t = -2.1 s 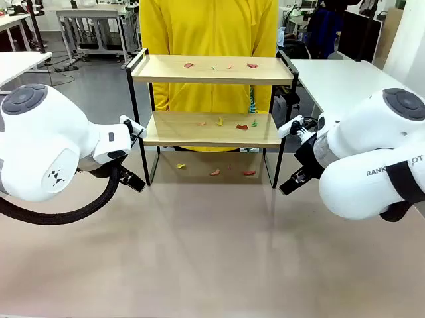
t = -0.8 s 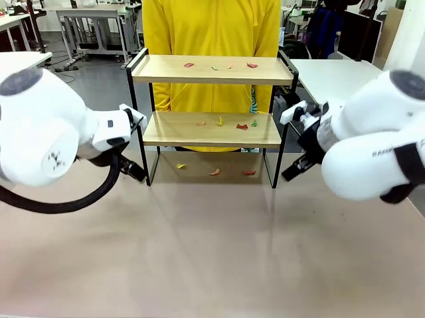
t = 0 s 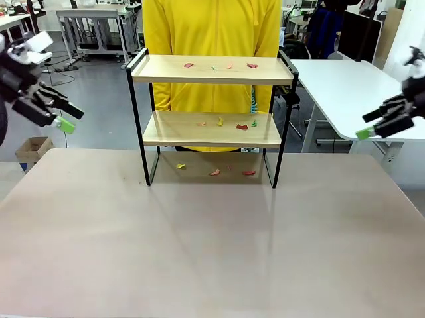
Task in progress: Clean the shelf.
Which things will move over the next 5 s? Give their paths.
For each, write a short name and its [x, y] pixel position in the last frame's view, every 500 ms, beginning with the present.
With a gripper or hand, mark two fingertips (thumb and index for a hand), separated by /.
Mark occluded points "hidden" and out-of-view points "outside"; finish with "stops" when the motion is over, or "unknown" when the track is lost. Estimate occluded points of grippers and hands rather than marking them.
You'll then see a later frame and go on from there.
turquoise microfiber duster: [253, 111] [253, 111] [253, 111] [253, 111] [253, 111] [253, 111] [253, 111] [253, 111] [269, 111] [304, 76] [314, 68]
hand on the right: outside outside outside outside outside outside outside outside [278, 111]/[280, 119] [308, 75]/[306, 93] [318, 67]/[314, 88]
robot's left gripper: [79, 131]/[87, 117] [75, 139]/[87, 122] [75, 131]/[86, 115] [73, 125]/[83, 109] [69, 129]/[79, 109] [68, 127]/[79, 109] [64, 124]/[78, 110] stops
robot's right gripper: [363, 121]/[357, 136] [367, 126]/[365, 140] [367, 120]/[365, 133] [364, 110]/[365, 122] [366, 119]/[372, 134] [364, 121]/[371, 135] [366, 121]/[374, 136] stops

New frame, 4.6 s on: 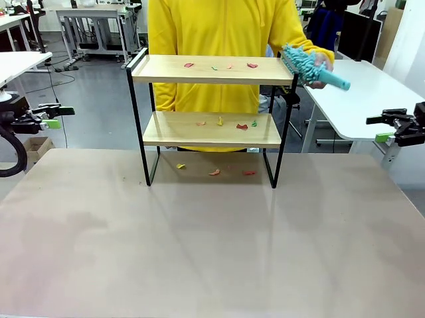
robot's right gripper: [366, 123]/[375, 138] [366, 123]/[375, 138] [366, 123]/[375, 138] [366, 123]/[375, 138] [366, 123]/[375, 138] [385, 97]/[390, 106] [382, 63]/[366, 65] [350, 72]/[328, 73] [353, 74]/[331, 75] [346, 85]/[320, 90] [338, 91]/[325, 94]

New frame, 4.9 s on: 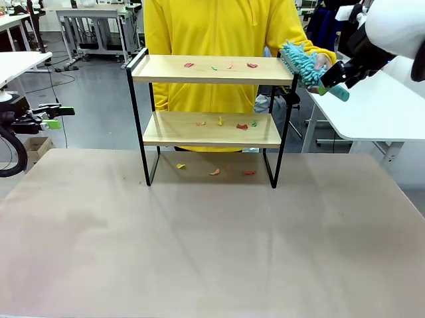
turquoise microfiber duster: [311, 70] [312, 70] [312, 70] [313, 71] [314, 72] [321, 77] [352, 96] [376, 133] [366, 180] [341, 217] [336, 224]
robot's right gripper: [340, 91]/[322, 94] [339, 91]/[325, 93] [337, 91]/[333, 91] [339, 88]/[335, 89] [339, 92]/[335, 93] [339, 92]/[335, 93] [370, 96]/[366, 97] outside outside [402, 189]/[404, 191] [401, 189]/[403, 192]

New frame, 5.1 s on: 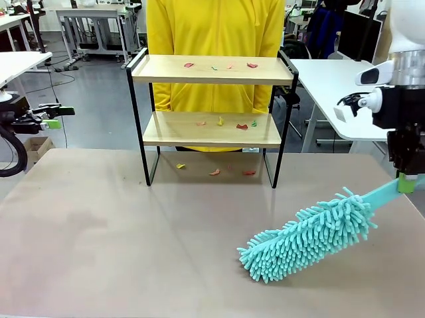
turquoise microfiber duster: [336, 224] [336, 224] [336, 224] [336, 224] [336, 224] [336, 224] [336, 224] [336, 224] [336, 224] [323, 214] [259, 163]
robot's right gripper: [401, 189]/[403, 192] [401, 189]/[403, 192] [401, 189]/[403, 192] [401, 189]/[403, 192] [401, 189]/[403, 192] [401, 189]/[403, 192] [401, 189]/[403, 192] [401, 189]/[403, 192] [401, 189]/[403, 192] [394, 187]/[397, 190] [320, 156]/[319, 158]

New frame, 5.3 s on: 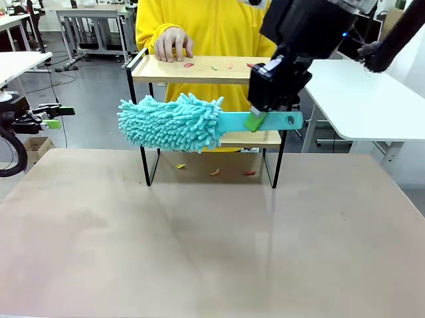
turquoise microfiber duster: [209, 123] [205, 121] [189, 105] [146, 25] [156, 15] [137, 38] [146, 45] [155, 52] [172, 57] [220, 55] [268, 54]
pinkish red scrap: [189, 65] [189, 65] [189, 65] [189, 65] [189, 65] [189, 65] [189, 65] [189, 65] [195, 73] [228, 113] [261, 152]
small green scrap: [214, 68] [214, 68] [214, 68] [214, 68] [214, 68] [214, 68] [214, 68] [214, 68] [220, 77] [245, 121] [270, 166]
small orange scrap: [230, 66] [230, 66] hidden [230, 66] [230, 66] [230, 66] [230, 66] [230, 66] [234, 74] [256, 113] [278, 151]
pinkish red scrap: [252, 66] hidden hidden [252, 66] [252, 66] [252, 66] [252, 66] [252, 66] [258, 75] [287, 122] [316, 170]
hand on the left: [190, 57]/[180, 61] [188, 52]/[179, 55] [190, 56]/[181, 59] [189, 115]/[182, 123] outside outside outside outside outside outside outside
robot's right gripper: [262, 131]/[257, 131] [250, 126]/[246, 127] [229, 108]/[224, 109] [173, 36]/[165, 36] [164, 24]/[157, 24] [141, 46]/[134, 46] [149, 65]/[143, 64] [149, 68]/[144, 68] [174, 66]/[169, 65] [248, 73]/[242, 72] [306, 63]/[299, 63]

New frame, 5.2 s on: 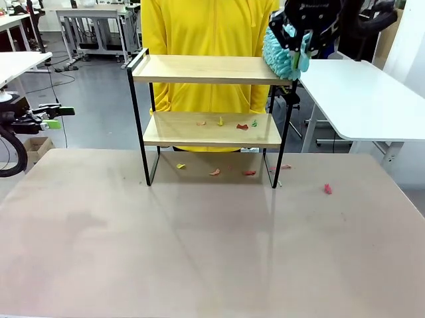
turquoise microfiber duster: [287, 53] [283, 25] [270, 28] [276, 87] [301, 169] [315, 213] [317, 219] stops
hand on the right: outside outside outside outside outside outside outside outside [234, 106]/[237, 113] [230, 93]/[233, 100] [229, 103]/[233, 111]
robot's right gripper: [302, 68]/[296, 68] [301, 33]/[294, 33] [303, 29]/[298, 28] [340, 86]/[338, 87] [363, 168]/[364, 170] [388, 207]/[389, 210] stops

